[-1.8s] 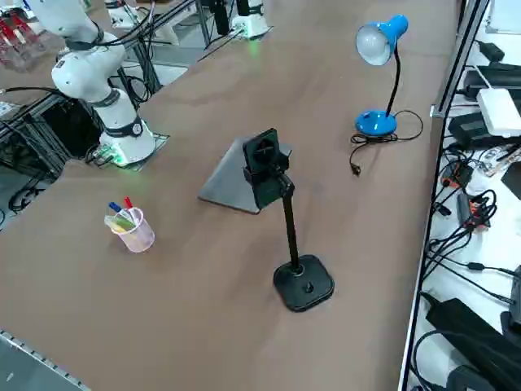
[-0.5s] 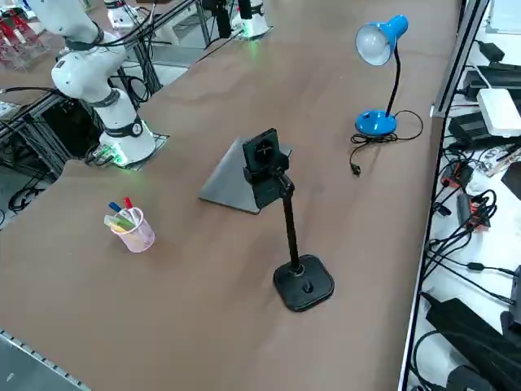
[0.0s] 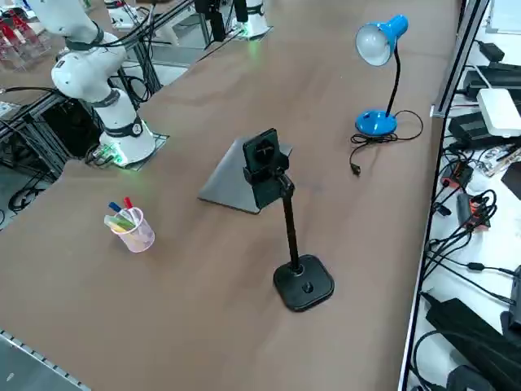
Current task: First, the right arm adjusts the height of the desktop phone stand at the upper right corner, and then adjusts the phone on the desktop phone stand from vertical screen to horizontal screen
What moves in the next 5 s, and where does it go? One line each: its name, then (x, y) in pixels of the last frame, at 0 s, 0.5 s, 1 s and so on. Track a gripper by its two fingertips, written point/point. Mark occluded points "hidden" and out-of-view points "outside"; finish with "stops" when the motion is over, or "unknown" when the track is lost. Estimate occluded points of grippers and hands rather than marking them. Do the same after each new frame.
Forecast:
gripper: (220, 40)/(244, 22) (222, 31)/(246, 13) (223, 29)/(246, 11) (225, 29)/(248, 12) (235, 42)/(261, 23) (242, 69)/(272, 49) (248, 94)/(280, 75) (261, 131)/(289, 113) (265, 156)/(288, 140) (270, 167)/(286, 155) (271, 176)/(292, 160)

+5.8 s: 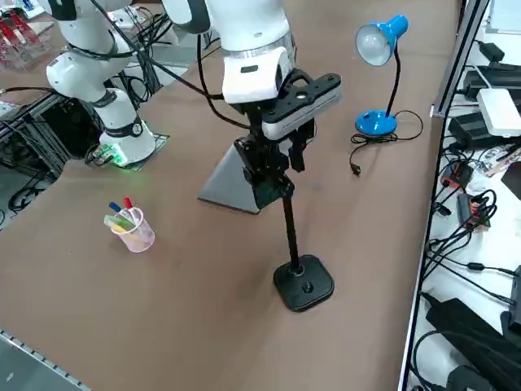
black smartphone: (265, 169) (266, 169) (267, 170) (268, 171) (270, 179) (273, 187) (275, 195) (278, 202) stops
black desktop phone stand: (291, 240) (292, 241) (293, 241) (293, 241) (294, 245) (294, 248) (295, 252) stops
gripper: (275, 186)/(298, 171) (275, 189)/(298, 175) (278, 191)/(295, 181) (282, 191)/(294, 184) (284, 195)/(296, 188) (286, 209)/(298, 203) (288, 217)/(300, 212) (290, 225)/(301, 220) (290, 226)/(302, 221) (289, 227)/(301, 221) (281, 234)/(306, 222)

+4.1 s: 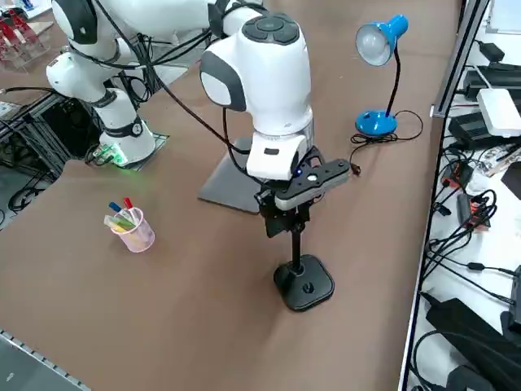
gripper: (290, 227)/(302, 221) (289, 228)/(301, 222) (280, 235)/(308, 222) (279, 225)/(311, 209) (268, 205)/(307, 185) (285, 170)/(312, 147) (307, 151)/(317, 135) (321, 168)/(318, 158) (318, 194)/(307, 187) (314, 213)/(296, 207) (309, 217)/(288, 209)

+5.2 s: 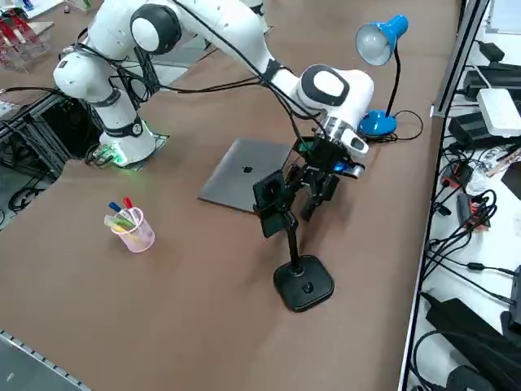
gripper: (303, 219)/(283, 210) (299, 225)/(277, 215) (296, 230)/(275, 219) (292, 229)/(271, 218) (288, 232)/(268, 222) (285, 233)/(269, 224) (282, 232)/(271, 227) (281, 231)/(274, 227) (284, 229)/(277, 225) stops

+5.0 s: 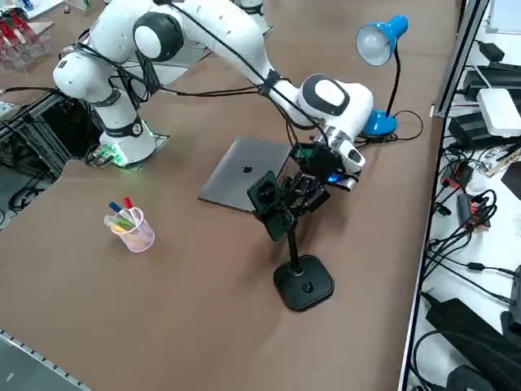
gripper: (284, 226)/(280, 224) (286, 223)/(282, 221) (287, 221)/(282, 218) (289, 217)/(284, 214) (291, 214)/(286, 211) (291, 211)/(286, 208) (292, 207)/(287, 204) (291, 203)/(287, 200) (291, 200)/(286, 198) stops

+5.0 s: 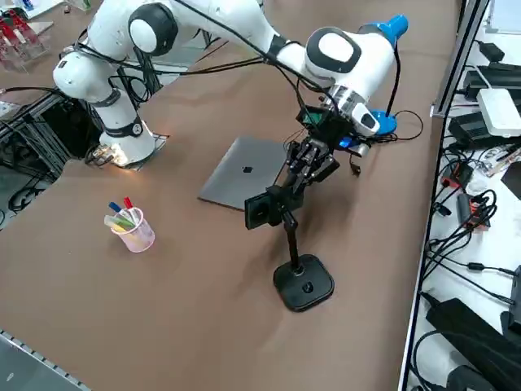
gripper: (290, 197)/(285, 194) (289, 195)/(284, 192) (288, 193)/(284, 190) (287, 192)/(283, 189) (287, 185)/(278, 179) (298, 176)/(275, 161) (294, 142)/(279, 128) (286, 108)/(281, 92) (274, 93)/(275, 76) (255, 75)/(261, 56) (241, 66)/(251, 47)

